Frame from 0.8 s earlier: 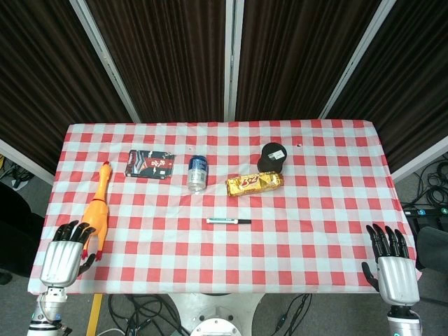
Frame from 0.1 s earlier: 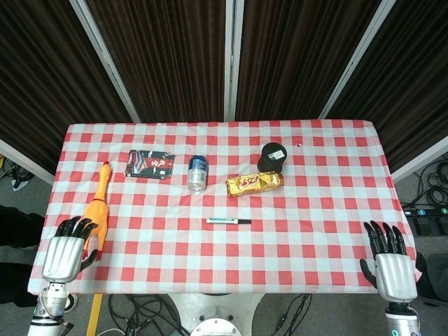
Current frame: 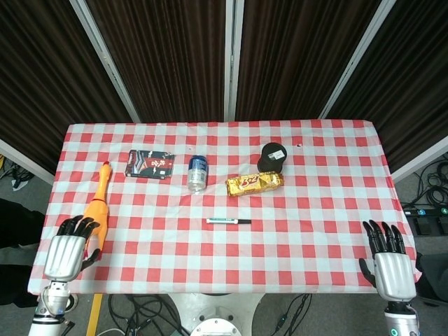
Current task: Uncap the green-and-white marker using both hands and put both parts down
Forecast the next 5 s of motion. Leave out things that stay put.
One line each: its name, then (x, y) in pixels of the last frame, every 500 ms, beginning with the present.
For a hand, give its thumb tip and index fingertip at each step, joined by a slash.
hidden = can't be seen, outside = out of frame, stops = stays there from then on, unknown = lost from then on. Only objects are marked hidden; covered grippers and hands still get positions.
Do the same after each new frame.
green-and-white marker: (225, 221) (225, 221) (225, 221) (225, 221) (225, 221) (225, 221) (225, 220) (235, 221) (245, 218) (252, 216) (254, 216)
black marker cap: (245, 221) (245, 221) (245, 221) (245, 221) (245, 221) (245, 221) (244, 218) (255, 218) (266, 216) (273, 215) (275, 215)
left robot hand: (99, 249)/(99, 224) (152, 227)/(157, 204) (208, 225)/(215, 206) (225, 226)/(231, 211) (222, 225)/(227, 212) (220, 224)/(225, 213) (220, 225)/(224, 213) (228, 226)/(234, 212) (238, 223)/(244, 209) (244, 220)/(251, 206) (246, 220)/(253, 206)
right robot hand: (361, 259)/(364, 222) (360, 256)/(361, 218) (358, 253)/(359, 216) (357, 253)/(358, 215) (358, 253)/(359, 215) (358, 252)/(359, 214) (358, 251)/(361, 214) (355, 247)/(357, 211) (334, 228)/(330, 200) (297, 216)/(287, 197) (275, 218)/(267, 204)

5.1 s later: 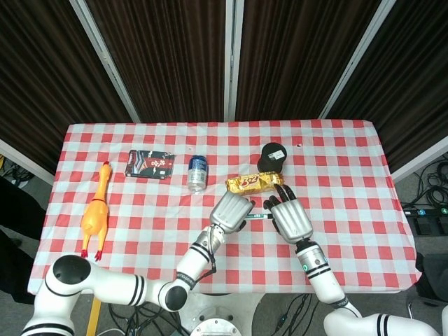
green-and-white marker: (254, 216) (253, 215) (252, 216) (249, 213) (237, 216) (231, 216) (228, 216) (224, 219) (222, 223) stops
black marker cap: (274, 216) (273, 215) (273, 215) (277, 213) (292, 215) (293, 219) (294, 226) stops
left robot hand: (246, 220)/(253, 207) (244, 219)/(251, 205) (244, 220)/(251, 206) (241, 218)/(248, 203) (229, 220)/(236, 206) (223, 221)/(229, 207) (220, 220)/(226, 206) (217, 223)/(224, 208) (215, 227)/(223, 210) (207, 222)/(215, 204) (139, 220)/(140, 199)
right robot hand: (273, 219)/(265, 207) (272, 219)/(265, 208) (271, 218)/(265, 209) (275, 217)/(270, 208) (290, 219)/(285, 210) (291, 222)/(286, 213) (290, 229)/(288, 211) (327, 232)/(327, 204) (353, 235)/(355, 203) (354, 239)/(356, 206) (352, 248)/(355, 213)

